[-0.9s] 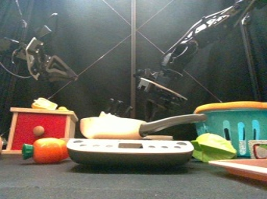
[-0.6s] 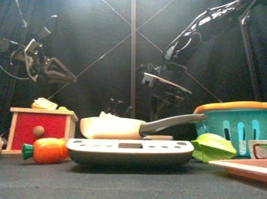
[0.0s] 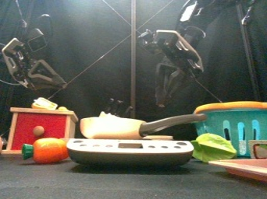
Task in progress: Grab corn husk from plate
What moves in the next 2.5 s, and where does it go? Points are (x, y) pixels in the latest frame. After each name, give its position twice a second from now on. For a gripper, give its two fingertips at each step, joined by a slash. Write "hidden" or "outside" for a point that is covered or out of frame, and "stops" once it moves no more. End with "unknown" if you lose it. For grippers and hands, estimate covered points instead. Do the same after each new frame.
left gripper: (66, 84)/(65, 87) (63, 86)/(61, 89) (63, 87)/(61, 89) (63, 88)/(61, 91) stops
right gripper: (159, 106)/(163, 106) (165, 100)/(169, 100) outside outside outside outside

